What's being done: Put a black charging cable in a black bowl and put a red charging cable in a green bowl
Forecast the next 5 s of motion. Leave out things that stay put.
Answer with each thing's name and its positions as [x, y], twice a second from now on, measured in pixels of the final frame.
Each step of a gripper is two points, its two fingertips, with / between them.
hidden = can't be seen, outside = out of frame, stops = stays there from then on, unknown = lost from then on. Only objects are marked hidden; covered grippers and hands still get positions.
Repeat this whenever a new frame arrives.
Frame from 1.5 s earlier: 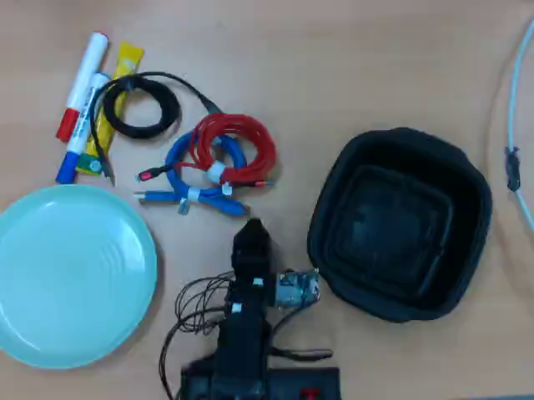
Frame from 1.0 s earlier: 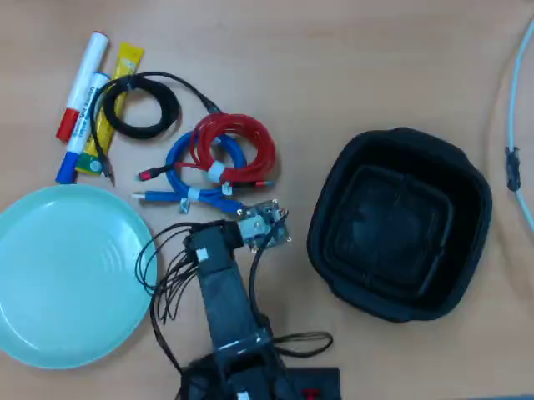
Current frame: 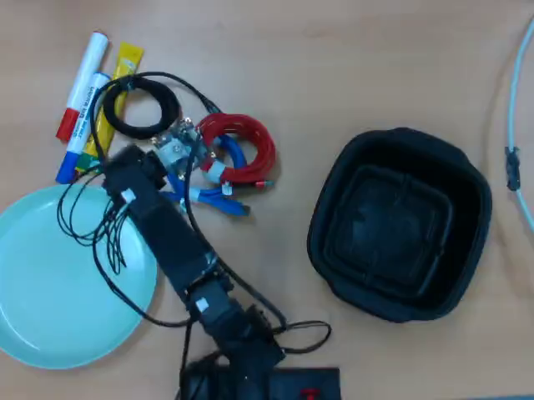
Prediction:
black coiled charging cable: [142, 108] [142, 108] [142, 108] [142, 108] [142, 108] [142, 108] [142, 108] [142, 108] [138, 110] [123, 118] [111, 136]
gripper: [121, 161]/[138, 180] [102, 118]/[129, 152] [136, 117]/[139, 156] [113, 106]/[120, 145] [110, 105]/[117, 142] [129, 112]/[136, 148] [138, 109]/[144, 145] [128, 107]/[134, 140] [131, 141]/[131, 143] [132, 153]/[132, 154] [96, 138]/[96, 138]

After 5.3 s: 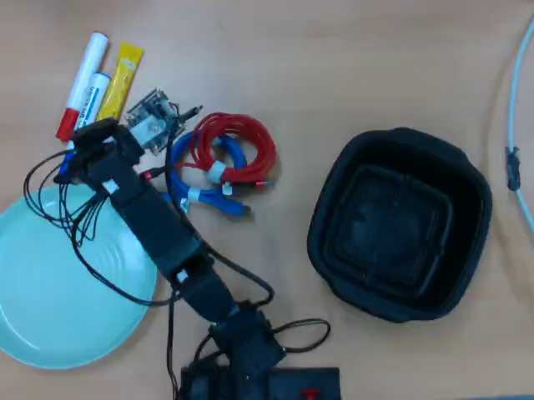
black coiled charging cable: [114, 152] [195, 159] [290, 176] [371, 199] [400, 211] [404, 216] stops
gripper: [88, 130]/[88, 130] [165, 107]/[165, 107] [298, 132]/[298, 132] [385, 170]/[385, 170] [412, 186]/[396, 193] [382, 142]/[363, 159] [236, 116]/[234, 141] [230, 150]/[225, 171] [210, 170]/[203, 191] [218, 164]/[209, 184] [219, 163]/[210, 181]

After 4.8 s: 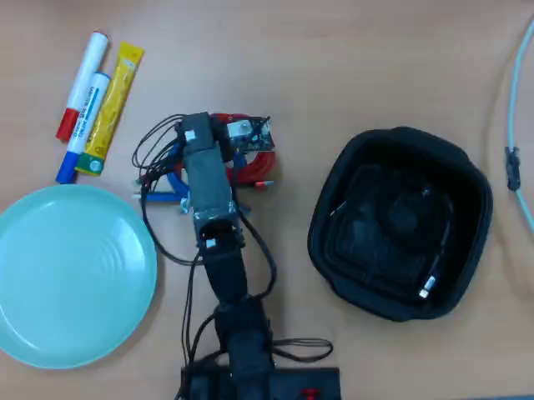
red coiled charging cable: [231, 150] [217, 147] [202, 144] [179, 149] [102, 203] [56, 267] [69, 289] [83, 289] [116, 285] stops
gripper: [220, 163]/[211, 182] [212, 176]/[210, 182] [208, 163]/[206, 169] [182, 164]/[181, 171] [100, 223]/[105, 229] [70, 276]/[77, 282] [36, 274]/[73, 304] [67, 254]/[96, 288] [98, 209]/[127, 246] [108, 196]/[134, 237] [74, 258]/[113, 287]

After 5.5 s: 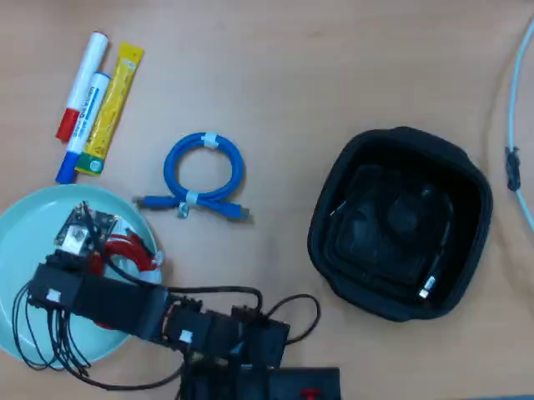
red coiled charging cable: [116, 283] [113, 283] [91, 305] [75, 312] [66, 303] stops
gripper: [61, 266]/[96, 295] [54, 262]/[90, 293] [74, 289]/[75, 289] [44, 286]/[44, 286] [22, 277]/[22, 277] [21, 227]/[51, 251] [151, 129]/[165, 160] [222, 175]/[228, 208] [232, 206]/[238, 238] [246, 217]/[249, 243] [246, 227]/[248, 254]

